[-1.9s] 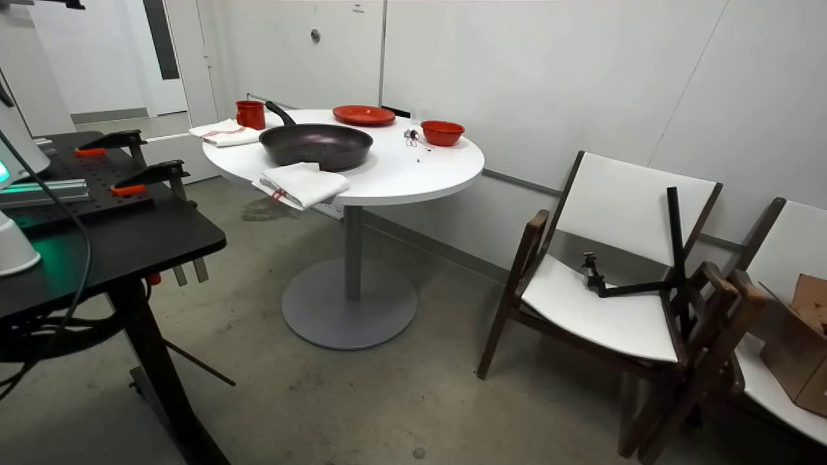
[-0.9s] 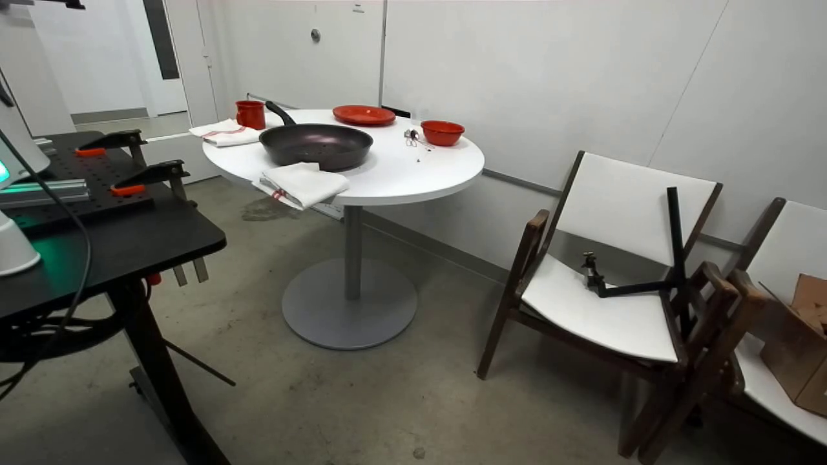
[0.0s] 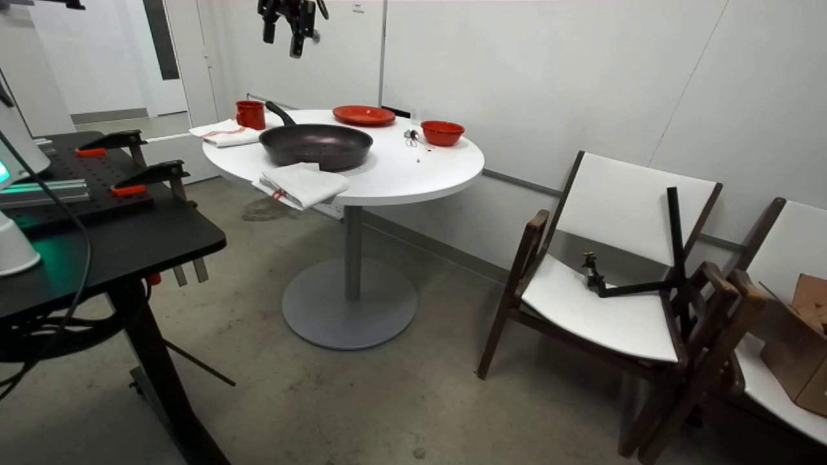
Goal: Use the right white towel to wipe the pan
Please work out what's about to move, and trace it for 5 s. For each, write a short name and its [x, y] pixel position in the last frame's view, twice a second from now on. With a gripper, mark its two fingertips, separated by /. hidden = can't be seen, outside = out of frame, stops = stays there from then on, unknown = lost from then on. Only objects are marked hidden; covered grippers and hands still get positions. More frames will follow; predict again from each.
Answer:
gripper: [296, 58]/[270, 45] [310, 86]/[286, 66] [315, 95]/[290, 71] [317, 100]/[293, 74] [317, 103]/[293, 76] [324, 119]/[302, 91] [328, 139]/[309, 110] [331, 162]/[312, 133] [334, 180]/[317, 151] [330, 191]/[313, 163] [328, 196]/[310, 168]

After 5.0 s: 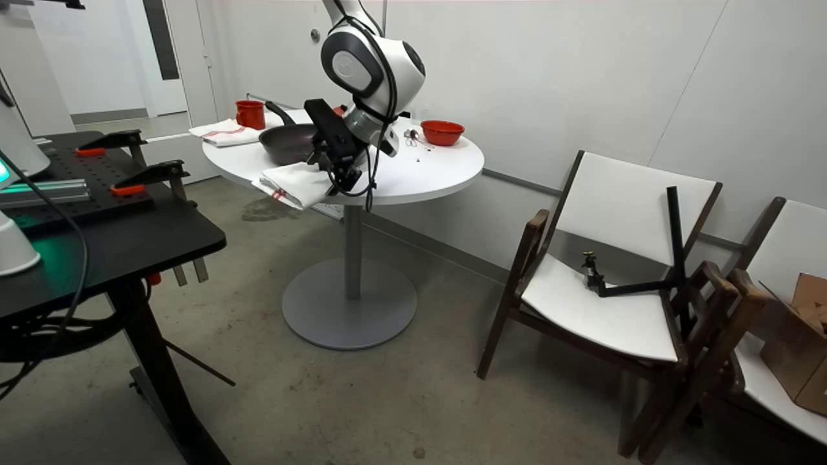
white towel with red stripes: [301, 185] [301, 185] [300, 183] [303, 179] [315, 167] [322, 130] [327, 94] [306, 74] [283, 65] [273, 75] [288, 108]
gripper: [328, 196]/[310, 168] [326, 196]/[311, 172] [320, 190]/[315, 182] [320, 185]/[319, 183] [329, 156]/[328, 154] [325, 109]/[323, 108] [321, 60]/[319, 59] [301, 43]/[299, 42] [274, 33]/[272, 32] [273, 42]/[271, 40] [287, 87]/[285, 85]

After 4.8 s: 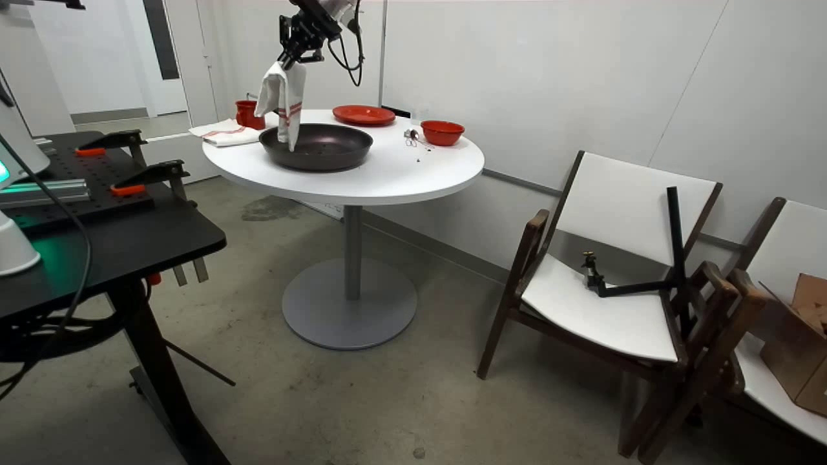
white towel with red stripes: [282, 99] [297, 120] [321, 130] [332, 139] [325, 143] [318, 144] stops
gripper: [283, 72]/[281, 70] [298, 97]/[297, 96] [329, 110]/[328, 109] [339, 130]/[338, 129] [323, 143]/[321, 142] [310, 144]/[308, 143] [311, 143]/[310, 143] [312, 144]/[310, 143] [312, 144]/[310, 143] [312, 145]/[310, 145] [315, 152]/[313, 151]

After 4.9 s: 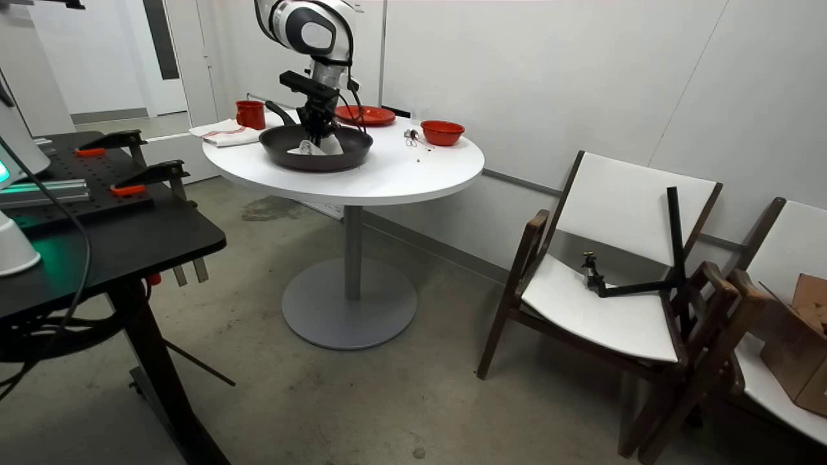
white towel with red stripes: [318, 147] [321, 147] [336, 146] [329, 143] [322, 141] [317, 139] [339, 145] [332, 143] [314, 142] [308, 144] [320, 149]
gripper: [314, 151]/[312, 150] [320, 154]/[319, 153] [337, 153]/[336, 152] [348, 154]/[347, 154] [333, 147]/[332, 146] [320, 141]/[318, 141] [343, 148]/[342, 148] [340, 148]/[339, 148] [314, 145]/[312, 144] [309, 151]/[308, 150] [316, 160]/[315, 160]

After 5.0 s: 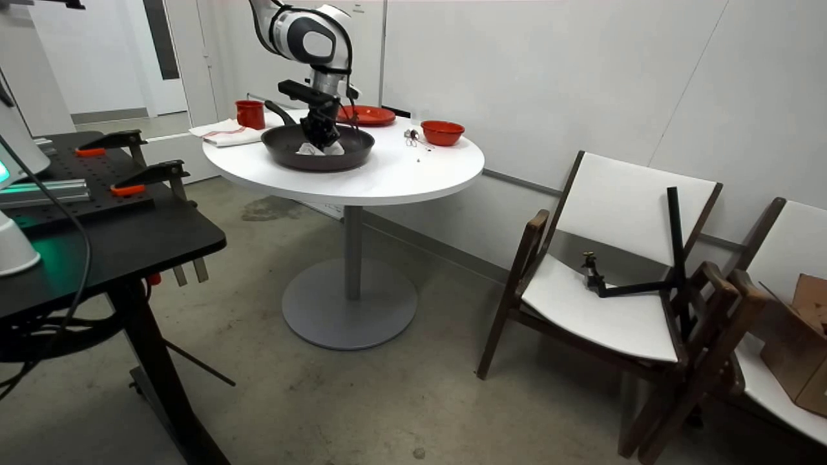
white towel with red stripes: [320, 149] [328, 150] [324, 148] [320, 146] [325, 146] [328, 140] [334, 121] [338, 103] [343, 93] [353, 93] [363, 100]
gripper: [316, 160]/[315, 160] [325, 163]/[324, 163] [318, 154]/[316, 154] [320, 152]/[318, 152] [326, 152]/[325, 152] [335, 133]/[333, 133] [336, 99]/[335, 98] [336, 78]/[334, 77] [341, 67]/[339, 67] [356, 61]/[355, 60] [366, 75]/[365, 74]

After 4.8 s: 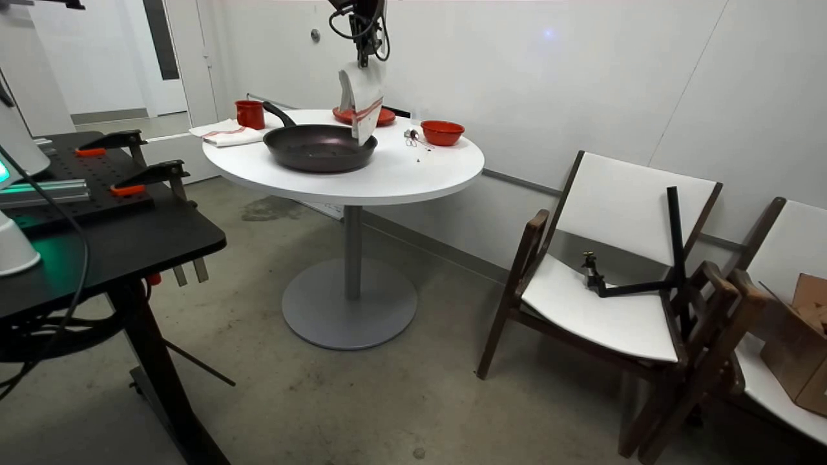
white towel with red stripes: [362, 98] [366, 104] [370, 109] [376, 110] [395, 113] [401, 119] [406, 129] [412, 140] [419, 151] [416, 160] [405, 162]
gripper: [363, 69]/[362, 68] [369, 79]/[368, 78] [370, 81]/[369, 79] [377, 84]/[376, 83] [398, 87]/[398, 86] [404, 92]/[403, 90] [407, 107]/[407, 105] [421, 120]/[421, 119] [423, 137]/[423, 135] [420, 149]/[420, 148] [405, 154]/[405, 154]

